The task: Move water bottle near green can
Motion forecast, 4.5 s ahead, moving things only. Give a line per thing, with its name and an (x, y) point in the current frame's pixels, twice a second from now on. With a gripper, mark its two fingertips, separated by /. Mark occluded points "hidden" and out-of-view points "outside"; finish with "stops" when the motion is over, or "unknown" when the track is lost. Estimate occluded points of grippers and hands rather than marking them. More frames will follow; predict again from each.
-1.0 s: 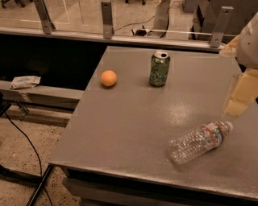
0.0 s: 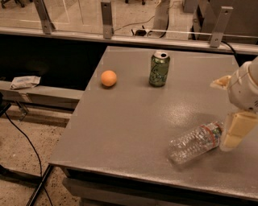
clear plastic water bottle: (198, 142) (199, 138) (199, 133) (199, 120) (200, 92) (194, 84) (190, 81) (187, 82) (187, 86) (188, 87)
robot gripper: (225, 148)/(211, 85) (218, 146)/(209, 97) (212, 143)/(207, 109) (208, 131)/(205, 108) (207, 101)/(206, 82) (202, 94)/(201, 75) (197, 90)/(196, 72) (196, 93)/(194, 68) (200, 103)/(196, 55) (202, 102)/(199, 52)

